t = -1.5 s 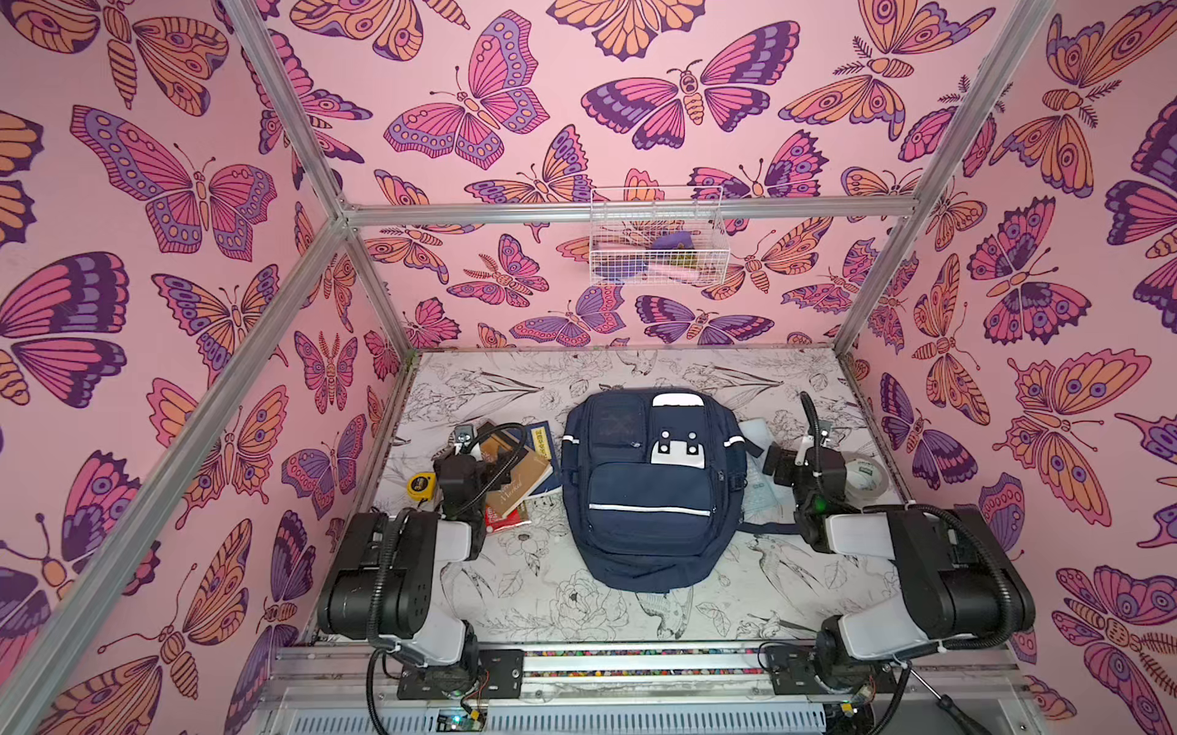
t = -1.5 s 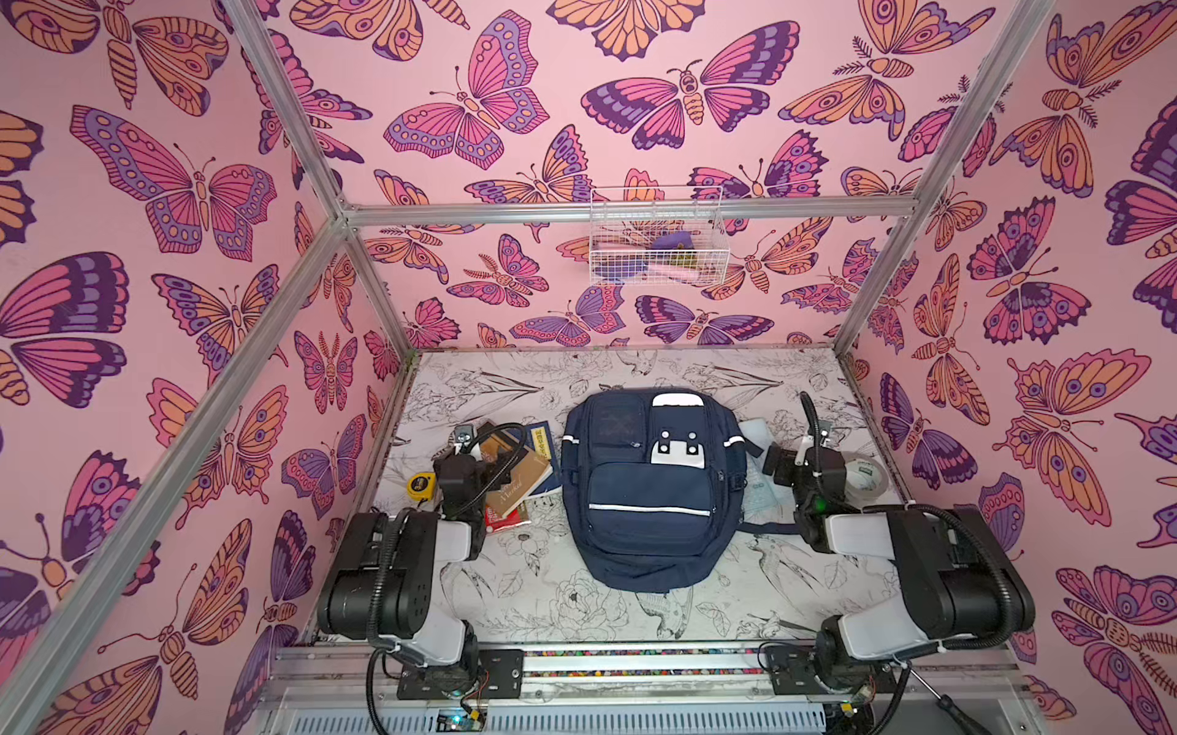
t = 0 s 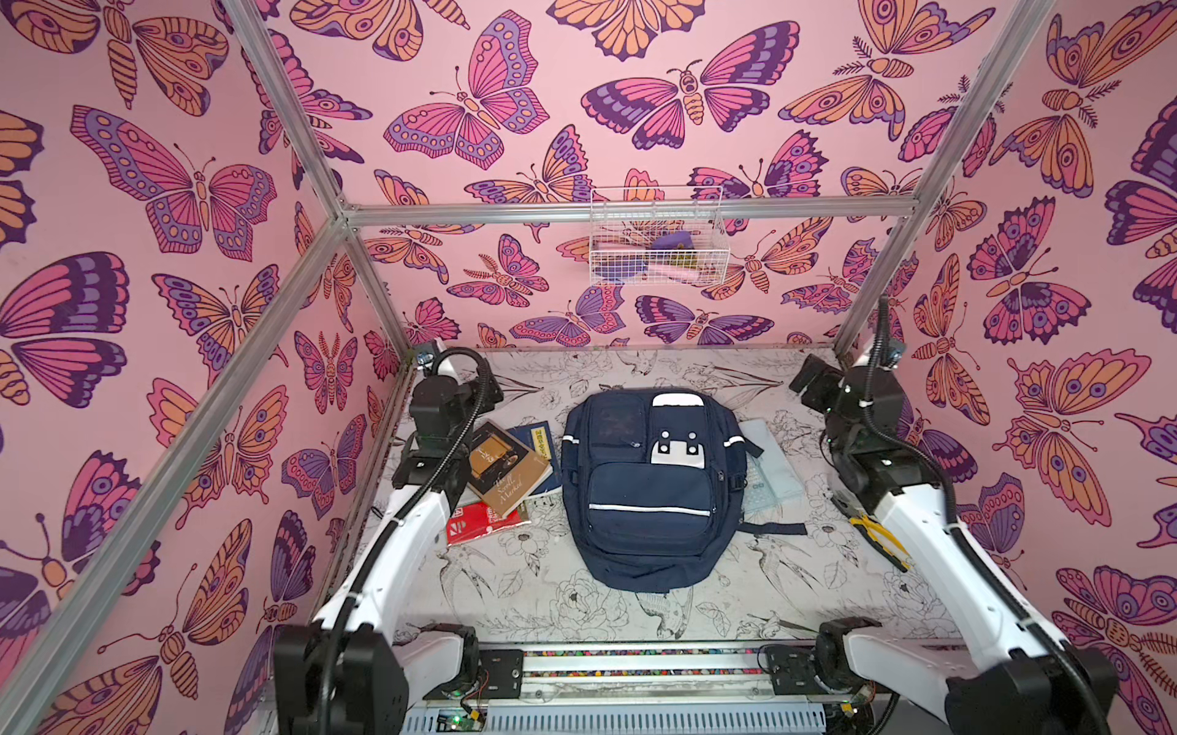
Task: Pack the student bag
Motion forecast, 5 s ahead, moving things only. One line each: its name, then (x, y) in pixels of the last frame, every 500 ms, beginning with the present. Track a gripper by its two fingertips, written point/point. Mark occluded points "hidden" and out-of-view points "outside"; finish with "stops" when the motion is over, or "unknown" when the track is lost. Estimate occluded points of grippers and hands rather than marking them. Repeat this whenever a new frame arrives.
robot's left gripper: (448, 376)/(492, 363) (581, 484)/(623, 489) (589, 509)/(628, 512) (608, 505)/(649, 522) (623, 487)/(657, 512) (644, 492)/(648, 495) (646, 484)/(648, 485) (643, 467)/(644, 468) stops
robot's right gripper: (808, 359)/(857, 382) (704, 493)/(736, 498) (683, 529)/(708, 534) (685, 520)/(687, 521) (669, 488)/(671, 489) (669, 480)/(671, 480) (703, 446)/(735, 457) (732, 466)/(753, 474) (720, 461)/(733, 469) (714, 458)/(720, 465) (716, 467)/(722, 473)

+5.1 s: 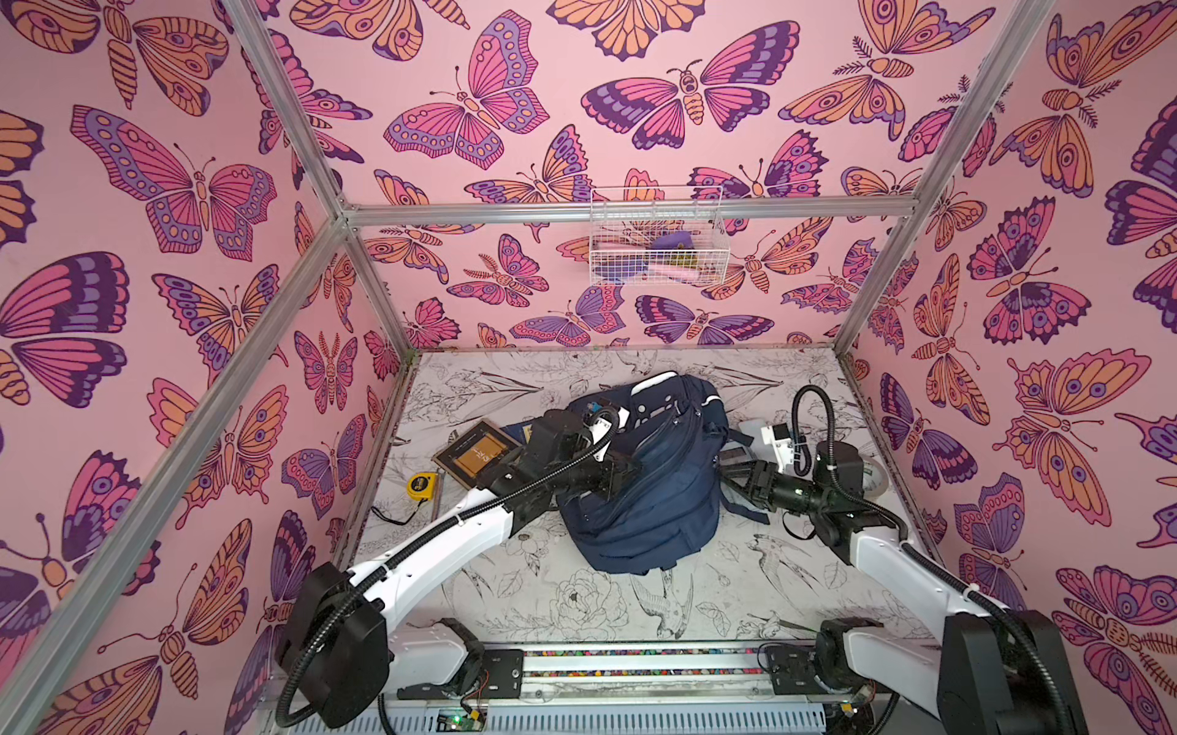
robot's left gripper: (640, 465)/(641, 466) (639, 465)/(640, 466) (638, 465)/(640, 465) (637, 467)/(638, 467) (639, 465)/(641, 466) (647, 459)/(648, 459) (644, 452)/(662, 454) (603, 473)/(633, 481) (618, 486)/(645, 505) (639, 479)/(641, 480) (651, 452)/(653, 452)
robot's right gripper: (717, 471)/(722, 478) (719, 473)/(722, 477) (717, 474)/(719, 476) (717, 478)/(717, 478) (728, 491)/(729, 491) (694, 518)/(696, 517) (659, 527)/(660, 526) (677, 520)/(679, 519) (678, 523)/(680, 523) (675, 521)/(676, 521) (633, 506)/(635, 505)

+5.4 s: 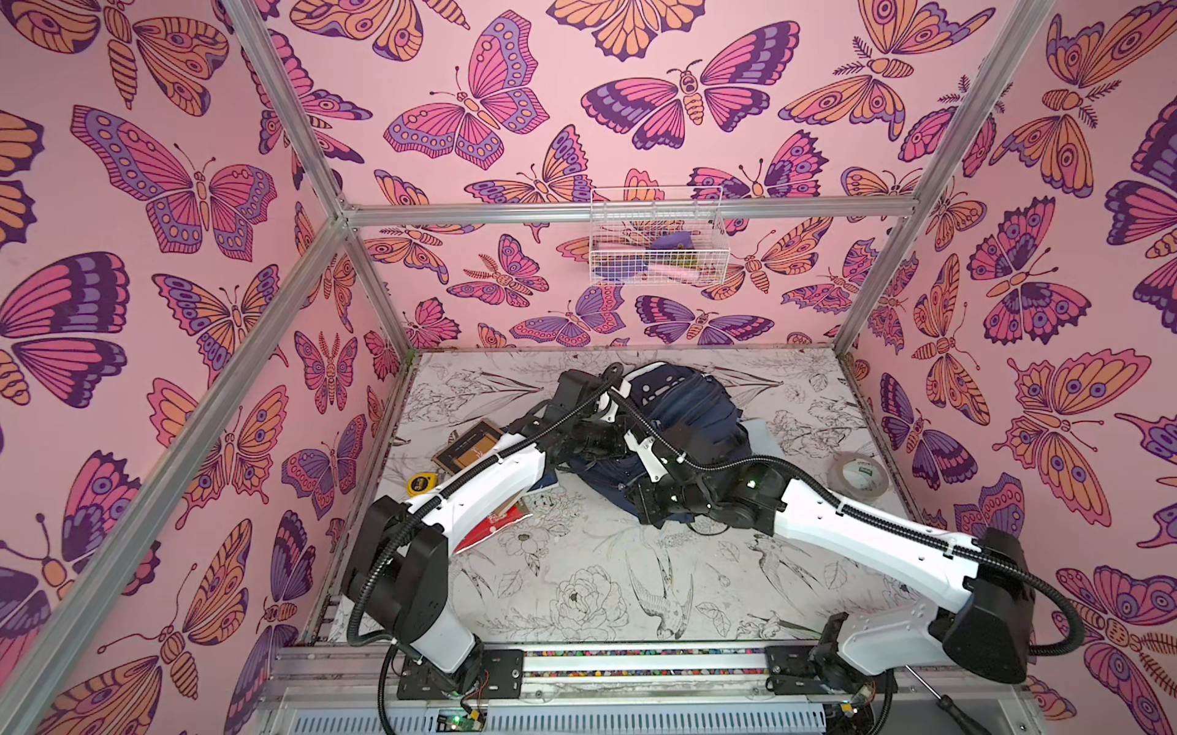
navy backpack: (655, 443) (653, 447) (644, 458) (642, 467) stops
brown and black book: (491, 465) (491, 465) (491, 465) (491, 465) (491, 465) (491, 465) (491, 465) (493, 456) (497, 432) (584, 435) (614, 437)
robot's left gripper: (650, 443)/(652, 443) (652, 456)/(654, 455) (640, 476)/(641, 475) (608, 484)/(630, 483) (503, 498)/(525, 475) (477, 508)/(493, 472) (475, 491)/(483, 464) (478, 473)/(479, 467) (481, 438)/(484, 433) (561, 432)/(564, 430) (594, 442)/(595, 440)
robot's right gripper: (625, 496)/(626, 496) (625, 522)/(626, 521) (629, 521)/(661, 512) (651, 475)/(694, 465) (555, 461)/(580, 452) (533, 479)/(553, 473) (539, 496)/(557, 492) (540, 486)/(556, 483) (556, 454)/(575, 449) (642, 427)/(665, 429) (639, 439)/(658, 443)

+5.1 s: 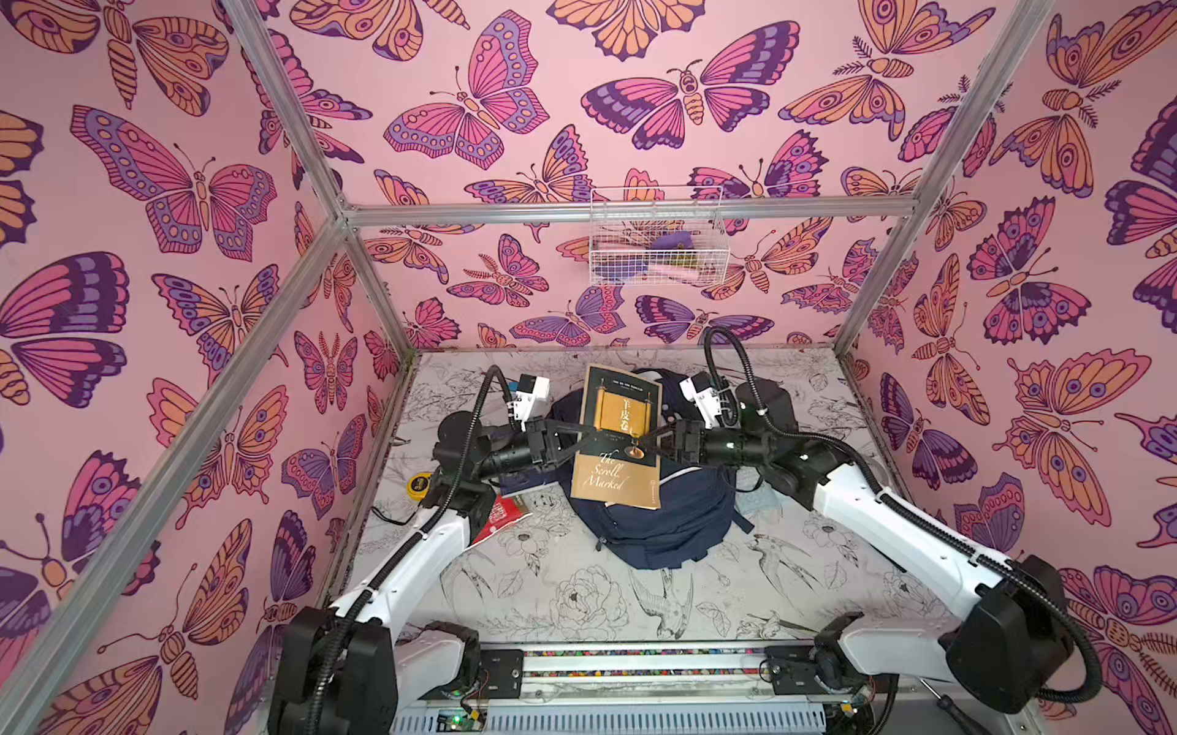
brown and black book: (618, 437) (636, 430) (642, 431) (651, 436) (680, 444) (726, 451) (761, 466) (793, 482) (774, 487) (731, 490) (708, 492)
robot's left gripper: (596, 435)/(597, 433) (613, 429)/(611, 428) (618, 427)/(616, 426) (622, 431)/(620, 430) (623, 437)/(622, 436) (599, 441)/(619, 443) (659, 484)/(684, 500) (667, 495)/(679, 507) (667, 462)/(668, 463) (655, 451)/(657, 451) (670, 445)/(671, 446)
robot's right gripper: (641, 441)/(659, 445) (647, 432)/(648, 432) (658, 435)/(656, 434) (668, 447)/(668, 445) (673, 452)/(673, 451) (719, 449)/(724, 451) (797, 477)/(804, 482) (798, 487)/(804, 492) (786, 482)/(791, 486) (738, 489)/(742, 493) (702, 490)/(705, 494)

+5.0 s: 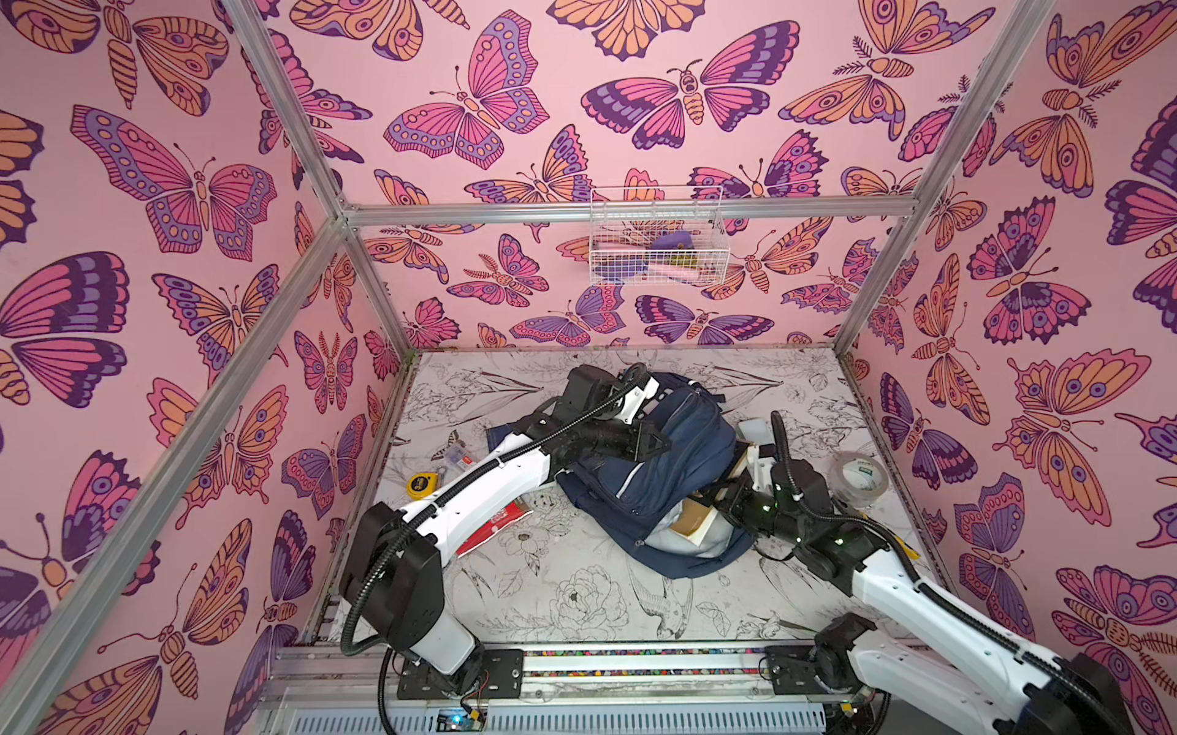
navy backpack: (655, 472) (658, 477) (660, 482) (660, 496) stops
robot's left gripper: (671, 446)/(672, 446) (676, 450)/(677, 451) (677, 455)/(678, 455) (672, 480)/(673, 481) (623, 456)/(643, 457) (504, 492)/(519, 471) (485, 490)/(506, 464) (486, 494)/(506, 467) (498, 485)/(512, 462) (513, 462)/(519, 449) (524, 459)/(526, 453)
robot's right gripper: (700, 488)/(704, 491) (671, 473)/(675, 477) (705, 469)/(724, 483) (778, 468)/(805, 483) (723, 456)/(742, 463) (594, 453)/(602, 452) (538, 463)/(540, 463) (539, 481)/(539, 481) stops

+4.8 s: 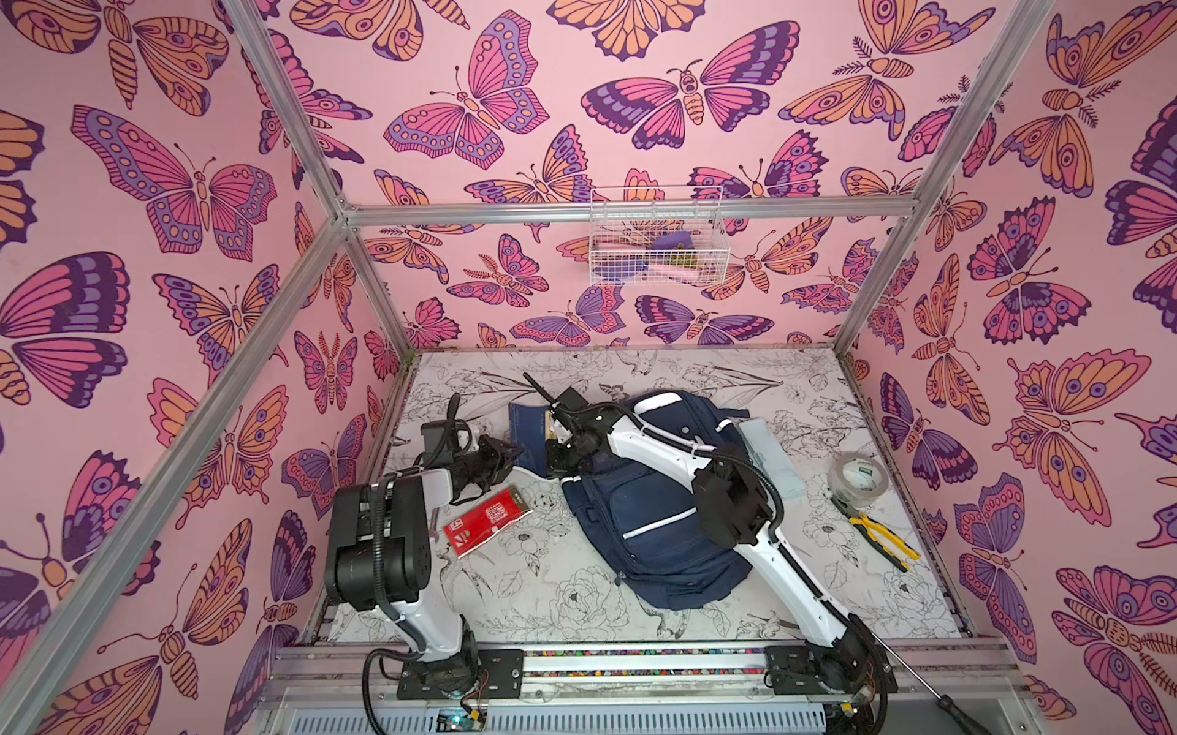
blue book with yellow label: (535, 441) (532, 440) (542, 430) (584, 409) (624, 394) (635, 381) (637, 386) (643, 396) (693, 415) (773, 444) (783, 458)
robot's left gripper: (522, 459)/(526, 449) (523, 459)/(524, 456) (522, 439)/(524, 437) (563, 431)/(565, 430) (595, 417)/(597, 416) (603, 408)/(603, 407) (604, 414)/(604, 413) (605, 427)/(607, 422) (602, 441)/(622, 446) (671, 505)/(695, 527) (681, 529)/(693, 545)
robot's right gripper: (545, 476)/(546, 476) (546, 475)/(546, 476) (542, 445)/(563, 446) (601, 423)/(628, 428) (649, 403)/(664, 413) (650, 398)/(652, 405) (654, 402)/(655, 405) (659, 411)/(660, 412) (703, 423)/(706, 425) (788, 464)/(793, 467) (801, 477)/(805, 480)

